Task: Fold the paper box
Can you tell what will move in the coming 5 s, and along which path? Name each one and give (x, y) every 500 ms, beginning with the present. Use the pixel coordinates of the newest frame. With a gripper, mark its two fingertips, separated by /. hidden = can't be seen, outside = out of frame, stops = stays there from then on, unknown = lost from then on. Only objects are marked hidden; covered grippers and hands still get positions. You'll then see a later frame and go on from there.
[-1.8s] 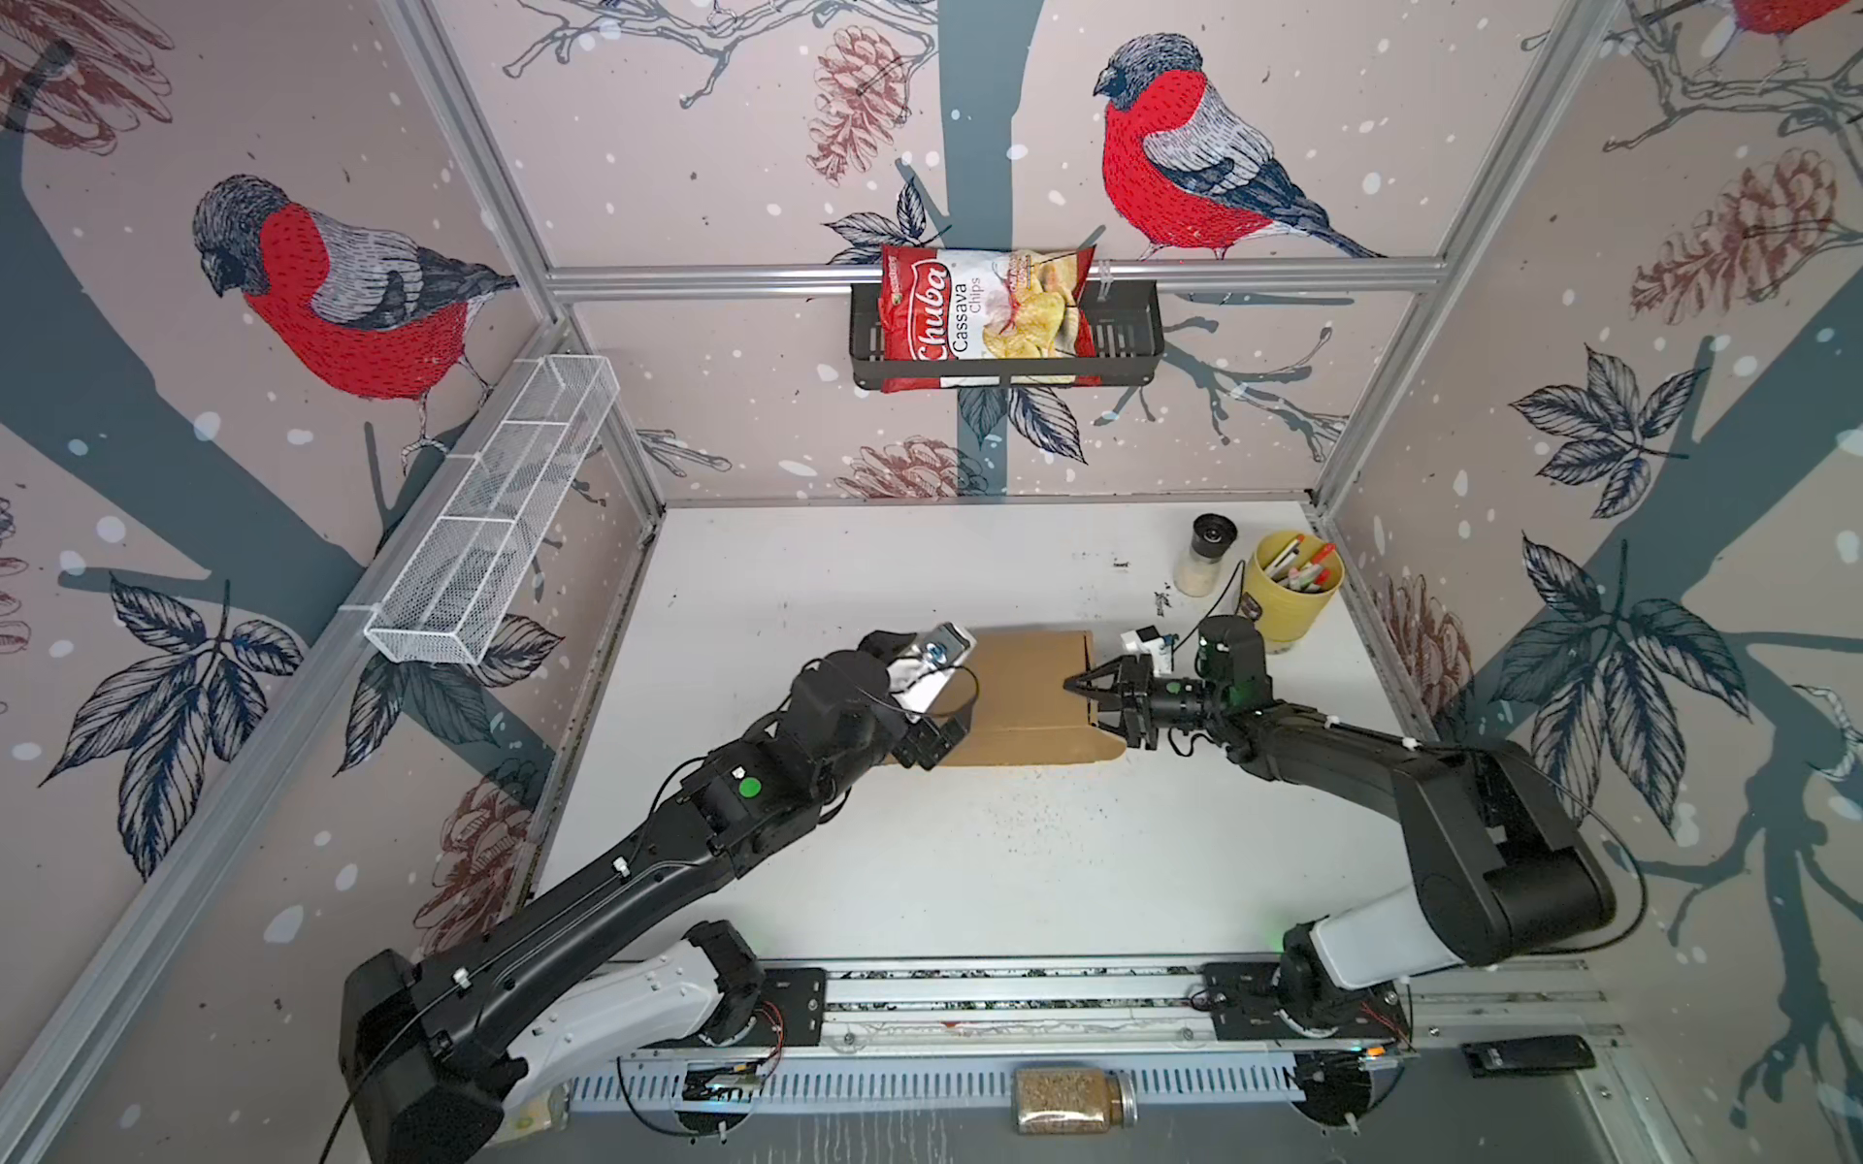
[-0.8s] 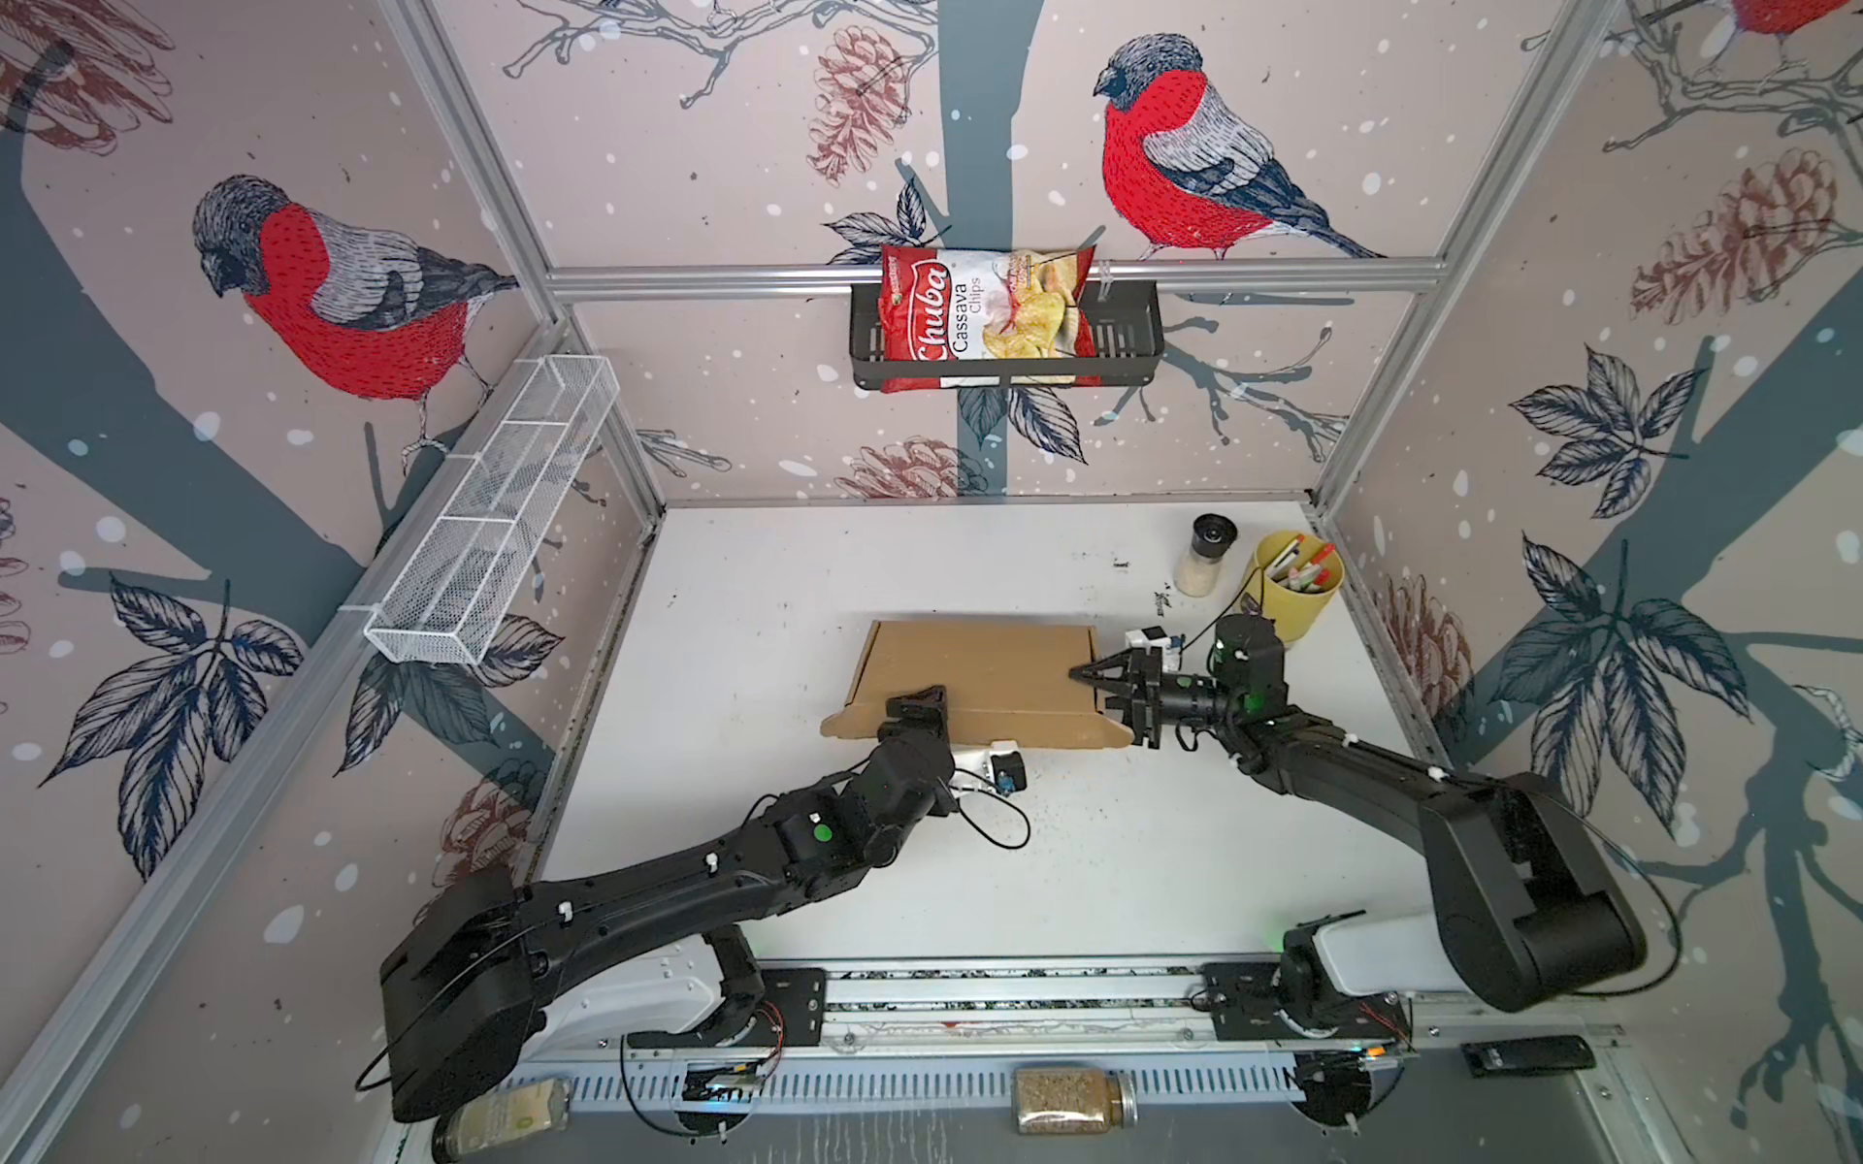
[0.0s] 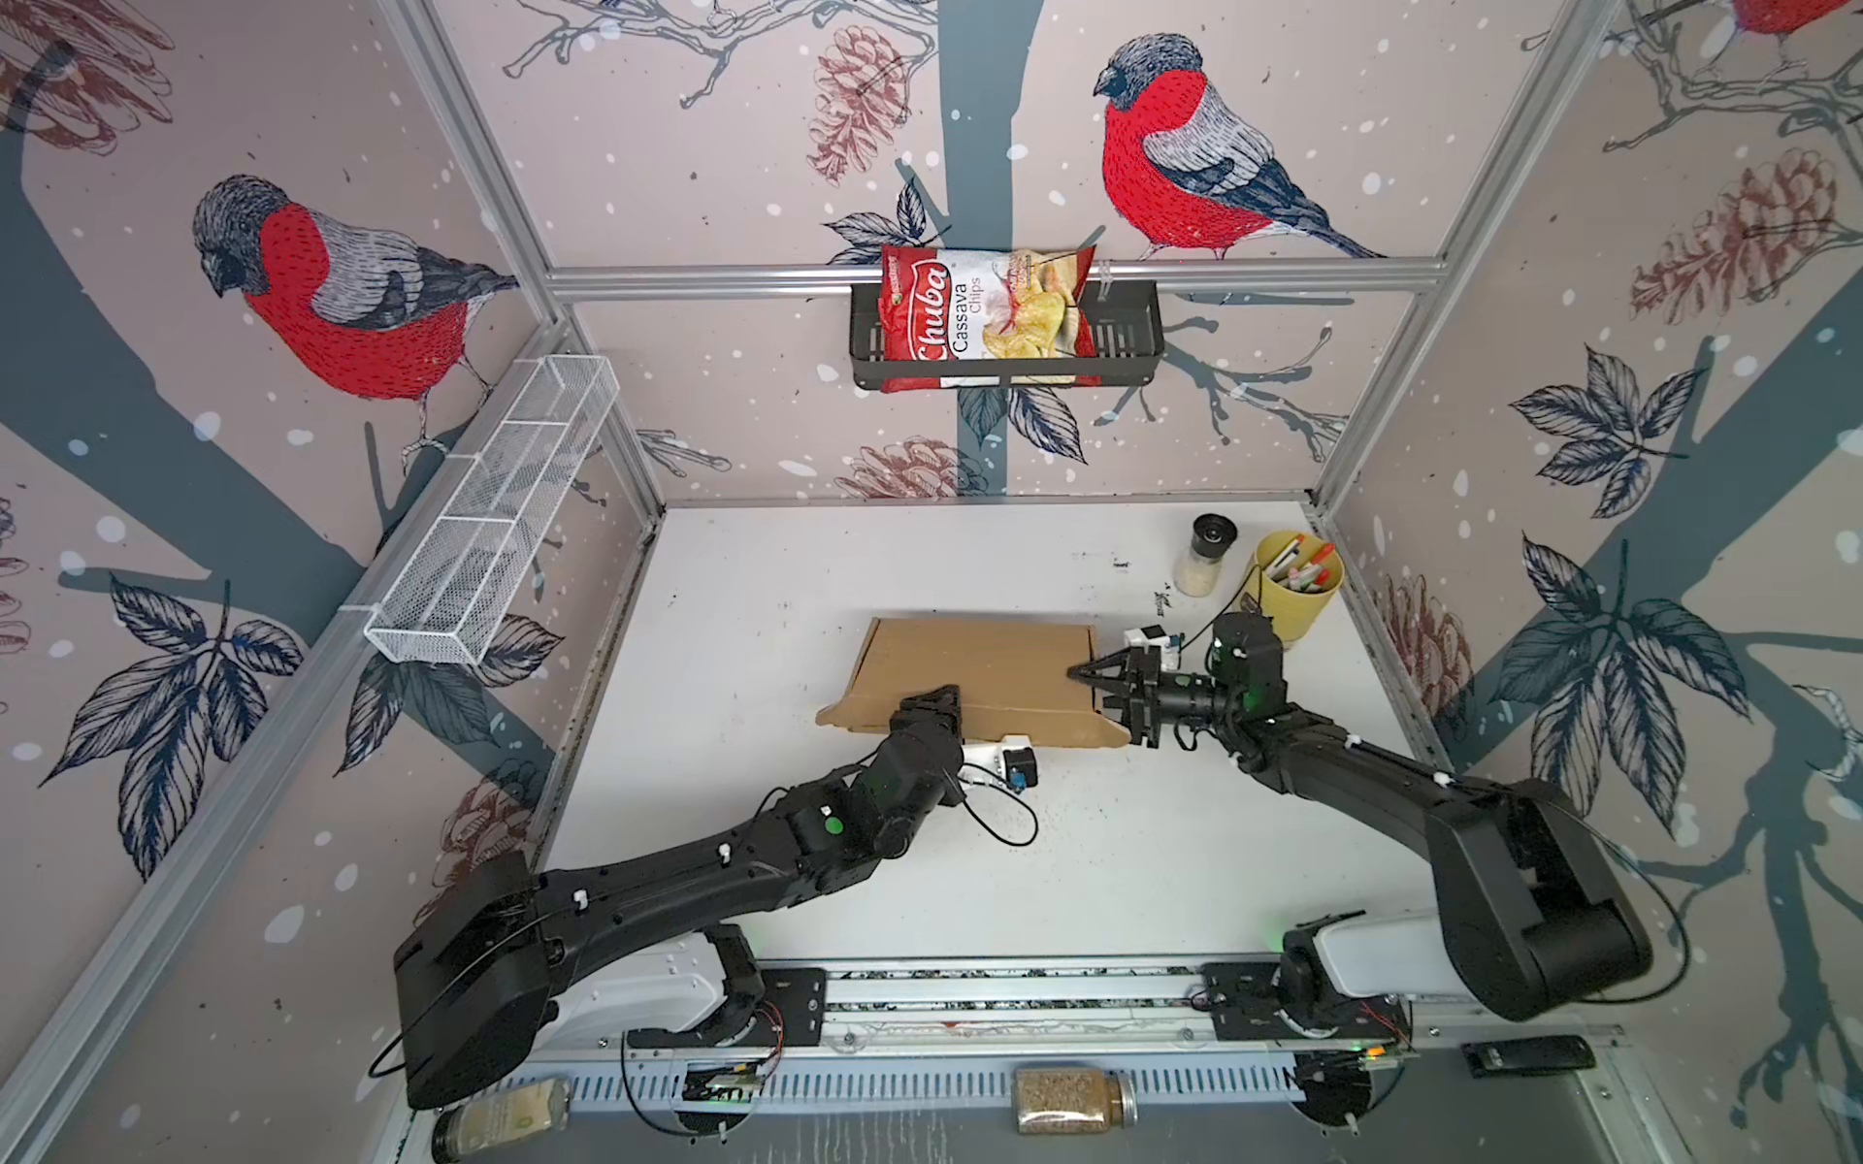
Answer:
brown cardboard box: (978, 681) (972, 681) (975, 690) (991, 718) stops
robot's left gripper: (952, 686)/(956, 728) (948, 689)/(952, 721) (956, 692)/(961, 724) (969, 705)/(974, 744) (973, 725)/(975, 767) (972, 696)/(974, 741) stops
robot's right gripper: (1068, 675)/(1071, 705) (1071, 671)/(1075, 713) (1108, 662)/(1114, 704) (1124, 673)/(1140, 710) (1125, 673)/(1145, 706) (1125, 670)/(1146, 698) (1145, 659)/(1177, 650) (1125, 697)/(1151, 674) (1122, 696)/(1136, 683) (1117, 694)/(1125, 687) (1109, 689)/(1113, 686)

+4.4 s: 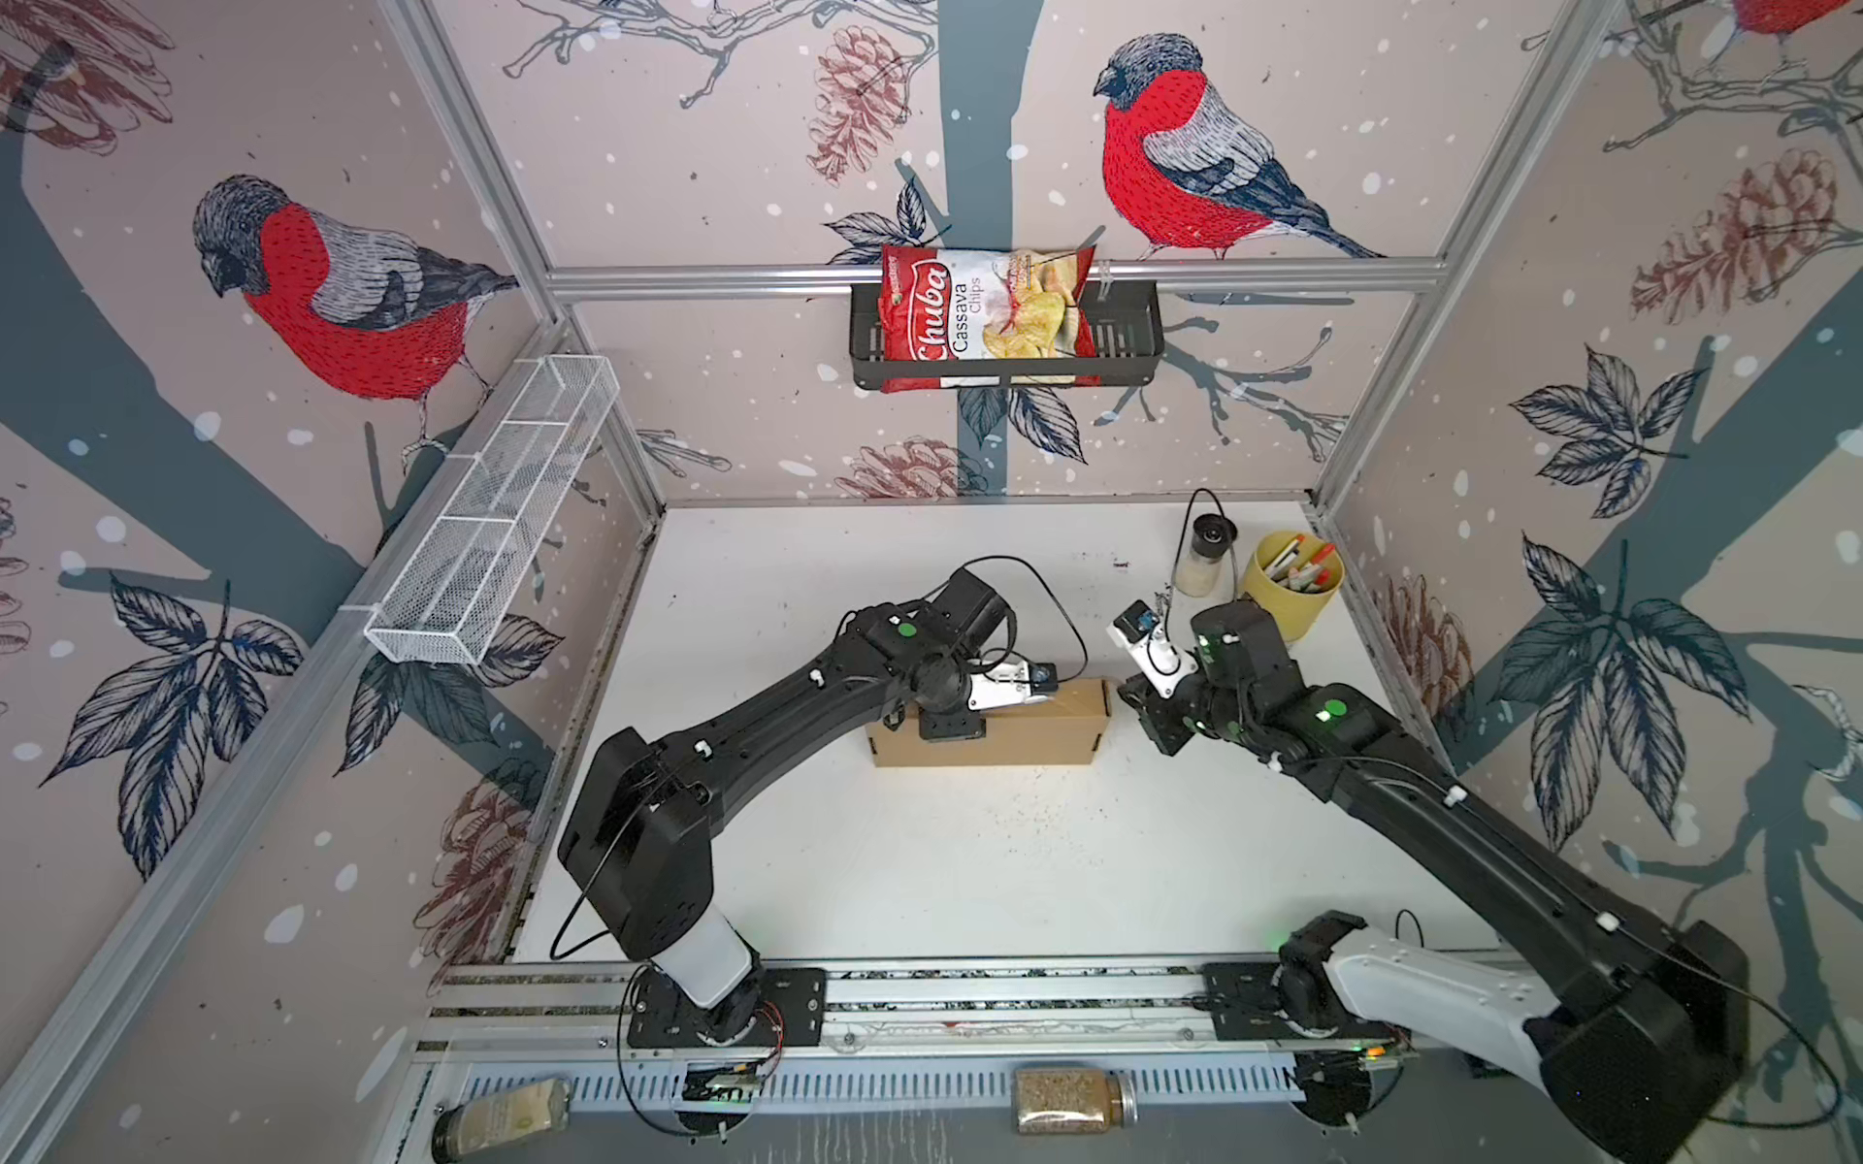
robot's left gripper: (967, 684)/(970, 728) (967, 684)/(970, 728) (967, 687)/(970, 730) (970, 688)/(973, 730) (970, 689)/(973, 730) (971, 688)/(974, 729) (970, 684)/(974, 731) (965, 657)/(973, 725) (947, 624)/(972, 694) (859, 629)/(906, 662) (846, 690)/(891, 711)

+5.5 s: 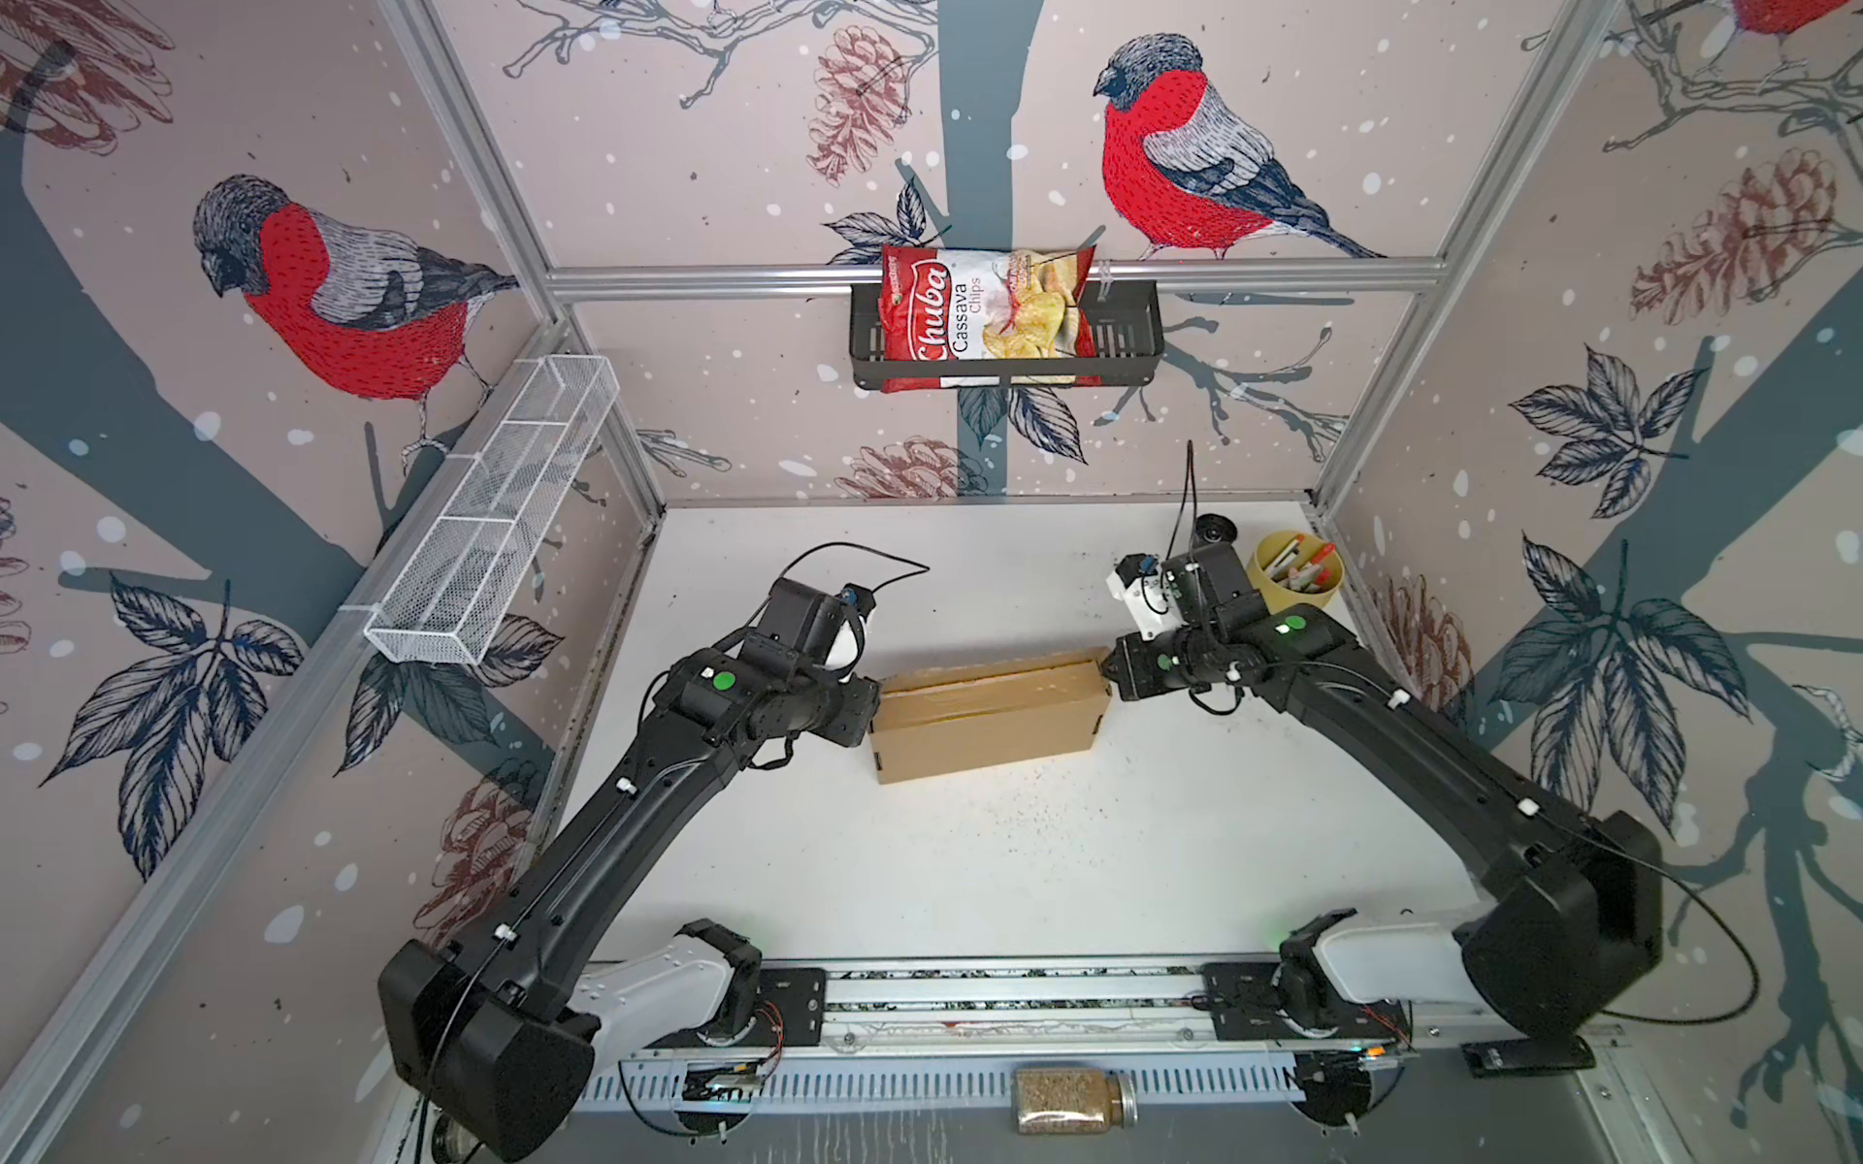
robot's left gripper: (835, 689)/(874, 705) (844, 688)/(867, 698) (856, 691)/(869, 695) (856, 694)/(869, 698) (864, 697)/(867, 698) stops

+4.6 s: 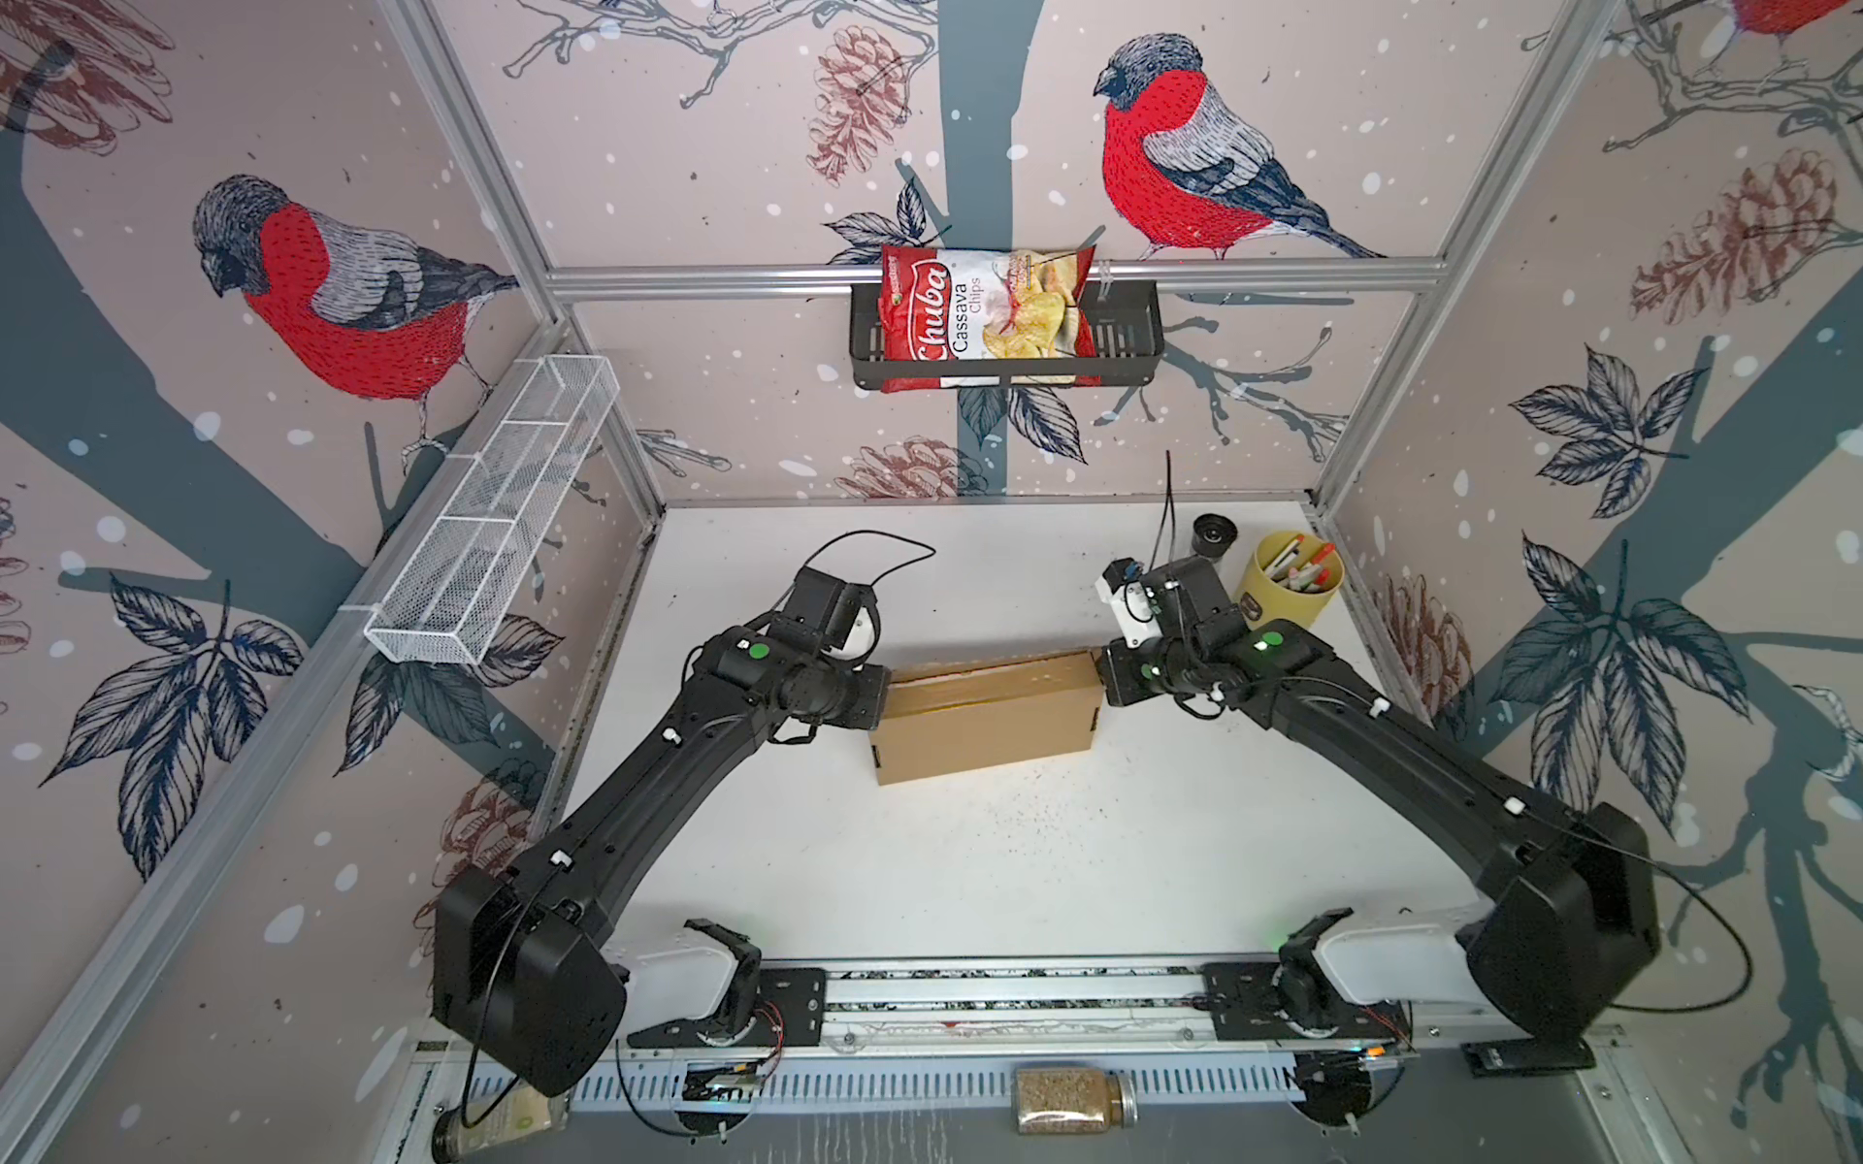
robot's right gripper: (1099, 668)/(1101, 668) (1097, 669)/(1114, 664) (1117, 654)/(1141, 663) (1119, 644)/(1145, 657) (1116, 661)/(1137, 657) (1118, 684)/(1133, 676) (1118, 679)/(1123, 677) stops

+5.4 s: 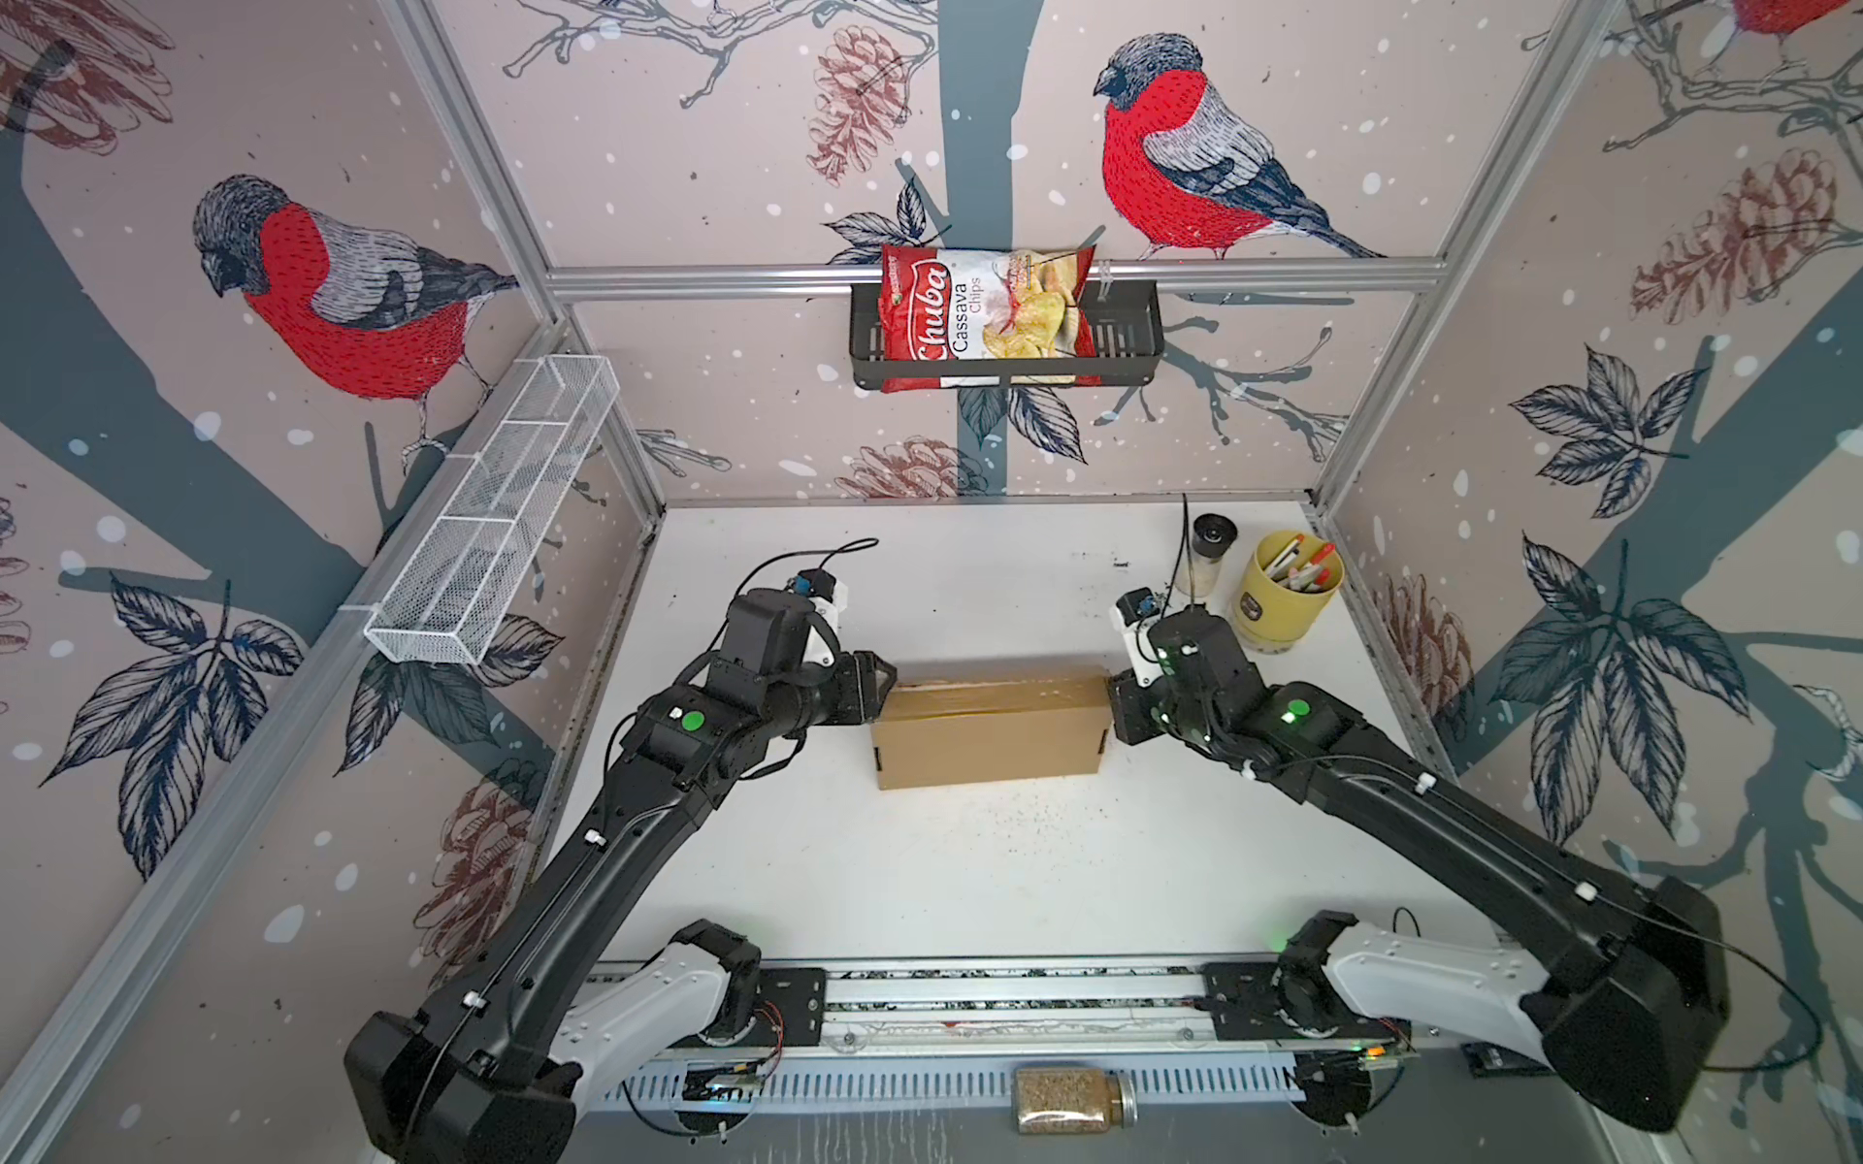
robot's left gripper: (857, 674)/(893, 673) (843, 690)/(877, 677) (854, 693)/(878, 681) (858, 692)/(877, 682) (860, 696)/(873, 689) (862, 701)/(870, 697) stops
robot's right gripper: (1110, 686)/(1112, 686) (1109, 689)/(1111, 688) (1109, 692)/(1111, 691) (1108, 697)/(1110, 696) (1107, 698)/(1109, 697) (1105, 696)/(1107, 696) (1103, 695)/(1106, 694) (1101, 693)/(1103, 693) (1101, 694)/(1103, 693) (1098, 695)/(1106, 692) (1082, 718)/(1119, 704)

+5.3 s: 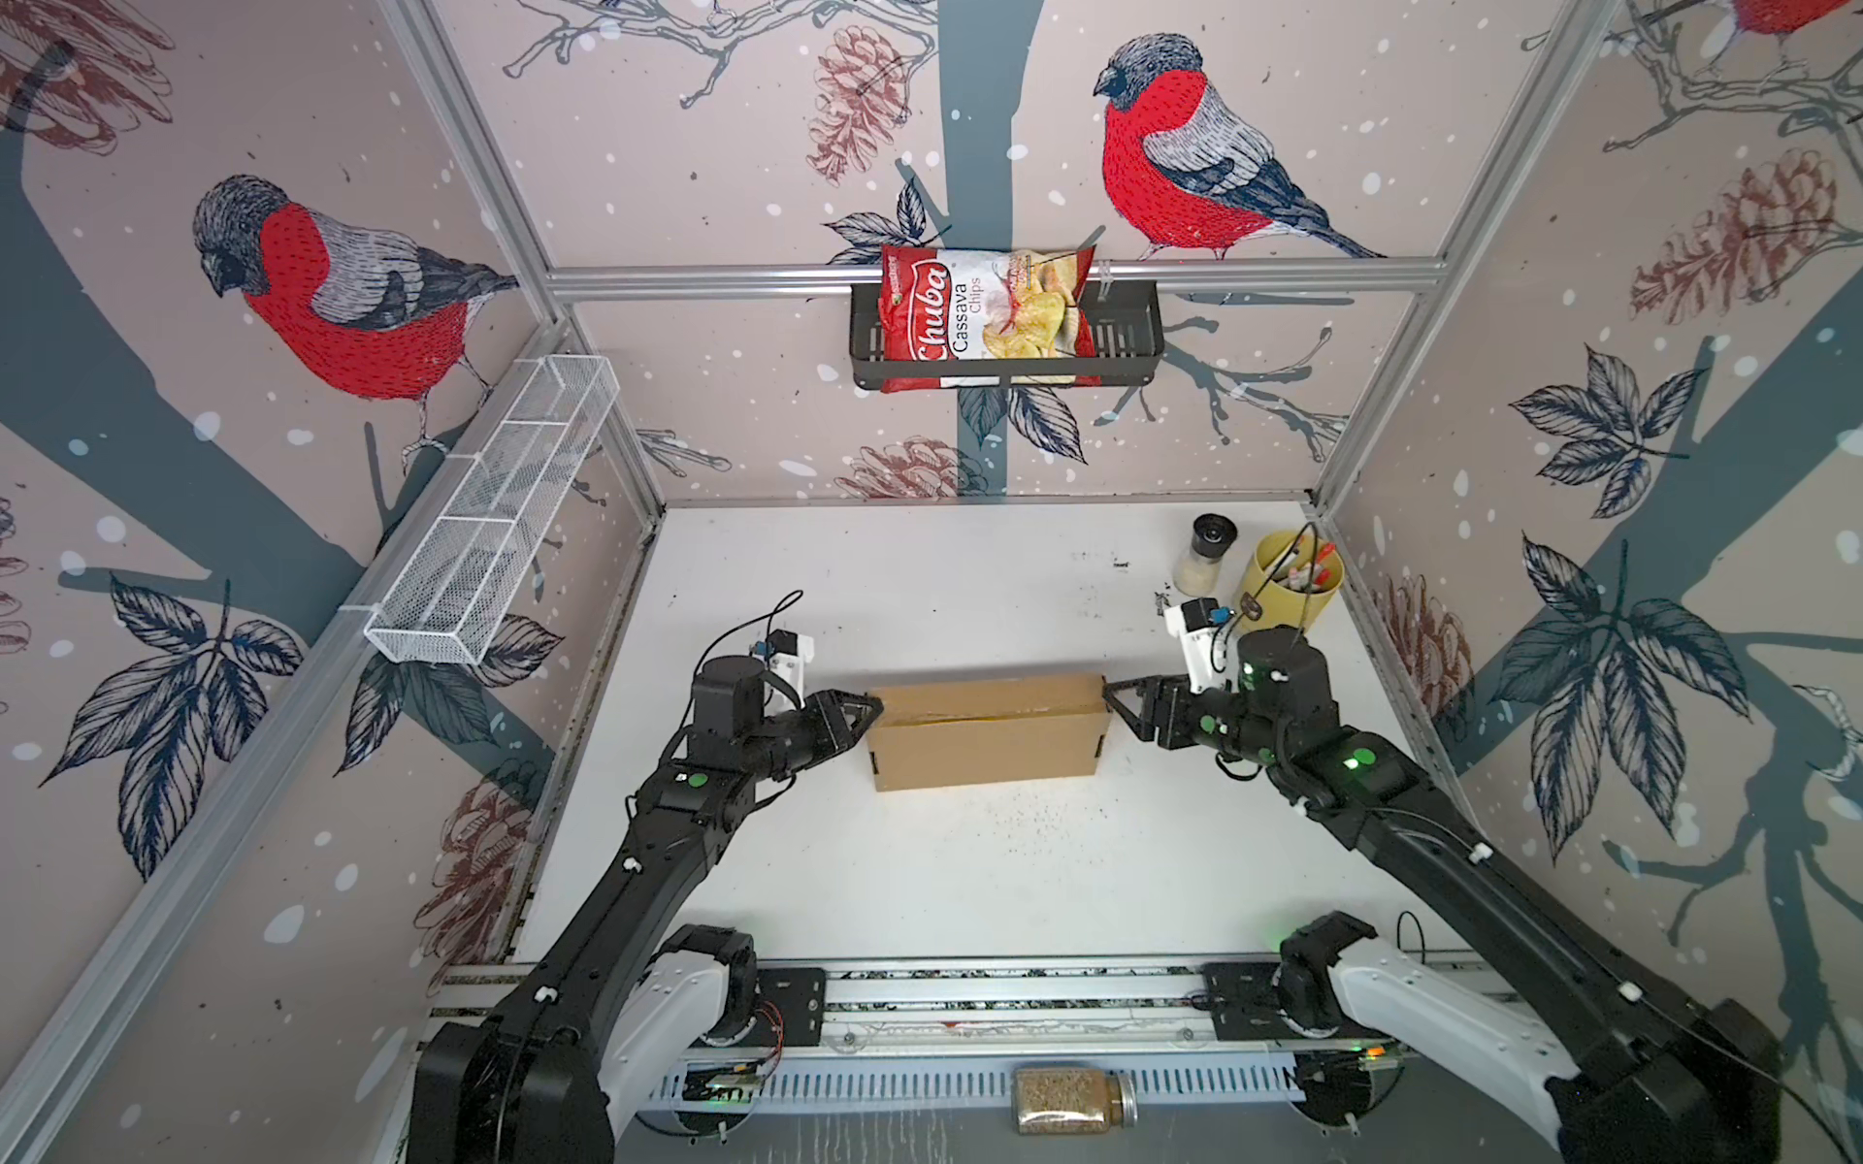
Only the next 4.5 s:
brown cardboard box: (987, 730) (987, 730) (987, 730) (989, 733) (990, 733) (997, 707) (1006, 680) stops
robot's left gripper: (866, 714)/(880, 707) (866, 714)/(880, 707) (866, 714)/(879, 707) (867, 713)/(879, 707) (867, 714)/(880, 708) (873, 708)/(888, 699) (895, 642)/(913, 634) (895, 676)/(915, 671) (889, 687)/(913, 681) (888, 692)/(913, 686)
robot's right gripper: (1106, 689)/(1138, 686) (1113, 688)/(1133, 697) (1103, 704)/(1116, 711) (1093, 695)/(1110, 703) (1090, 682)/(1108, 692) (1082, 680)/(1103, 691) (1098, 629)/(1118, 643) (1100, 642)/(1119, 653) (1095, 654)/(1114, 665) (1095, 658)/(1113, 669)

